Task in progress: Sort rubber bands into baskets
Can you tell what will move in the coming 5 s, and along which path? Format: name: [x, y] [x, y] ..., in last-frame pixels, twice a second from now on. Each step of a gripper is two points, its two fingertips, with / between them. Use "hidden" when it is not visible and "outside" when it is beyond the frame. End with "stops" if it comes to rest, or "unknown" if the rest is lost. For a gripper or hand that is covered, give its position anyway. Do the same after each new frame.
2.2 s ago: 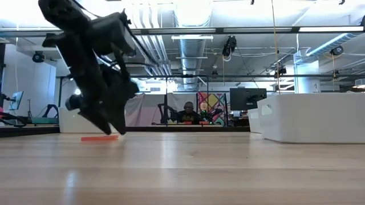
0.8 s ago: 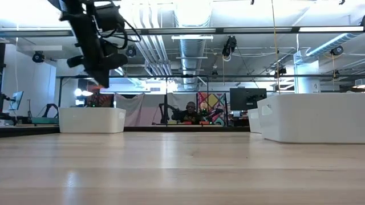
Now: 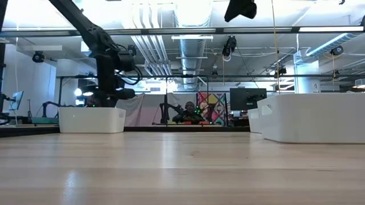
robot's left gripper: [108, 114]/[111, 114] [109, 88]/[116, 85] [25, 93]/[29, 84] outside outside outside [45, 79]/[45, 79] [101, 78]/[101, 78] [100, 110]/[100, 110] [101, 104]/[106, 104] [85, 63]/[88, 54]
robot's right gripper: [227, 20]/[227, 20] [232, 18]/[232, 18] [232, 15]/[232, 15] stops

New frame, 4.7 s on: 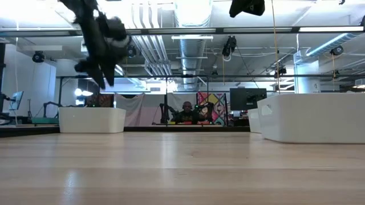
orange rubber band: hidden hidden hidden hidden hidden hidden hidden [95, 109] [91, 129] [91, 134] [92, 133]
orange rubber band: hidden hidden hidden hidden hidden hidden hidden [79, 124] [80, 135] stops
robot's left gripper: [104, 90]/[111, 87] [35, 50]/[31, 36] outside outside outside outside outside [84, 108]/[84, 108] [87, 126]/[87, 126] [102, 127]/[100, 127] [94, 144]/[94, 145]

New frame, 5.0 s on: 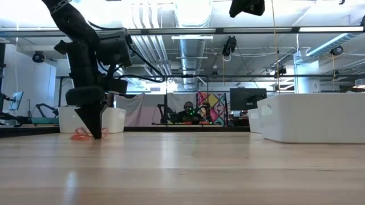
orange rubber band: [92, 133] [116, 105] [101, 102] hidden hidden hidden hidden hidden hidden hidden hidden
orange rubber band: [80, 137] [80, 137] [80, 137] [80, 137] [80, 137] [81, 137] [83, 137] [85, 136] [90, 129] [109, 96] [111, 72]
robot's left gripper: [94, 144]/[94, 145] [118, 99]/[118, 99] [105, 97]/[105, 97] [102, 114]/[107, 114] [107, 79]/[113, 73] [97, 62]/[102, 47] [79, 100]/[87, 98] [79, 136]/[85, 137] [88, 134]/[88, 134] [115, 92]/[115, 92] [107, 67]/[107, 67]

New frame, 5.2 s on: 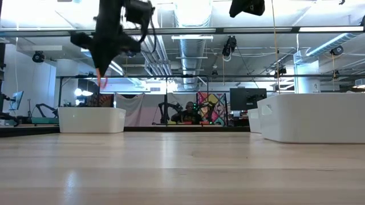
orange rubber band: [102, 79] [102, 101] hidden hidden hidden hidden hidden hidden hidden hidden hidden
orange rubber band: hidden hidden hidden hidden hidden hidden hidden hidden hidden [20, 129] [82, 124]
orange rubber band: hidden hidden hidden hidden hidden hidden hidden hidden hidden [10, 140] [25, 140]
robot's left gripper: [100, 75]/[100, 75] [103, 94]/[103, 94] [92, 112]/[93, 112] [93, 88]/[103, 87] [75, 73]/[85, 64] [2, 101]/[8, 98] outside outside outside outside [82, 120]/[82, 120]

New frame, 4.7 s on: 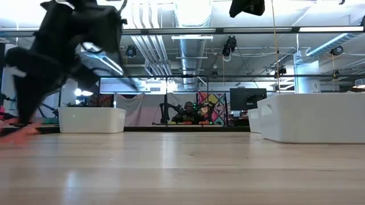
orange rubber band: [20, 129] [123, 120] [121, 99] hidden hidden hidden hidden hidden hidden hidden hidden
orange rubber band: [10, 140] [35, 141] [35, 141] [35, 141] [35, 141] [35, 141] [35, 141] [35, 141] [35, 141] [38, 141] [52, 133]
robot's left gripper: [19, 124]/[19, 124] [119, 115]/[119, 115] [122, 99]/[122, 99] [103, 98]/[103, 98] [97, 118]/[98, 119] [92, 96]/[101, 98] [82, 81]/[92, 78] [43, 99]/[47, 97] [27, 131]/[33, 132] [42, 142]/[49, 141] [51, 143]/[51, 143]

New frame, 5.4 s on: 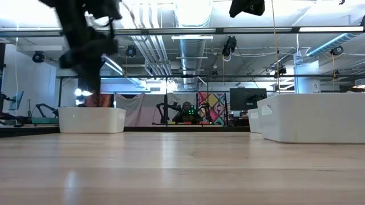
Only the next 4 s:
robot's left gripper: [97, 95]/[97, 95] [101, 83]/[101, 83] [93, 110]/[96, 110] [80, 89]/[89, 88] [59, 69]/[65, 63] outside outside outside outside

